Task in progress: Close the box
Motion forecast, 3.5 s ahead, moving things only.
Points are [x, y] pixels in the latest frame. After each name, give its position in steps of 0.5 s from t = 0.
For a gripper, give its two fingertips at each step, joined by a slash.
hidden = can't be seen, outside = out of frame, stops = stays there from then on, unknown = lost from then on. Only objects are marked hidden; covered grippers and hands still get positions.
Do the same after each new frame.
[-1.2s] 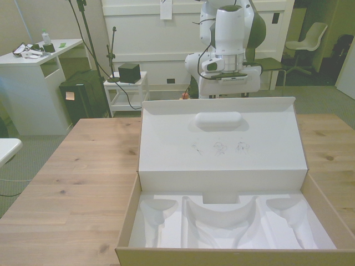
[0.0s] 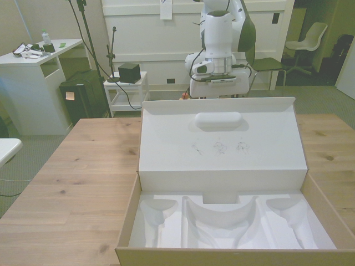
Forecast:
cardboard box with hinged lid: [227, 187] [227, 187] [228, 185] [228, 183] [230, 182] [232, 185] [233, 200] [235, 218]
robot gripper: [204, 118]/[234, 115] [204, 108]/[236, 106] [206, 105]/[242, 103] [209, 102]/[247, 100] [197, 101]/[235, 100] [192, 107]/[236, 106] [196, 108]/[239, 106] [200, 106]/[241, 104]

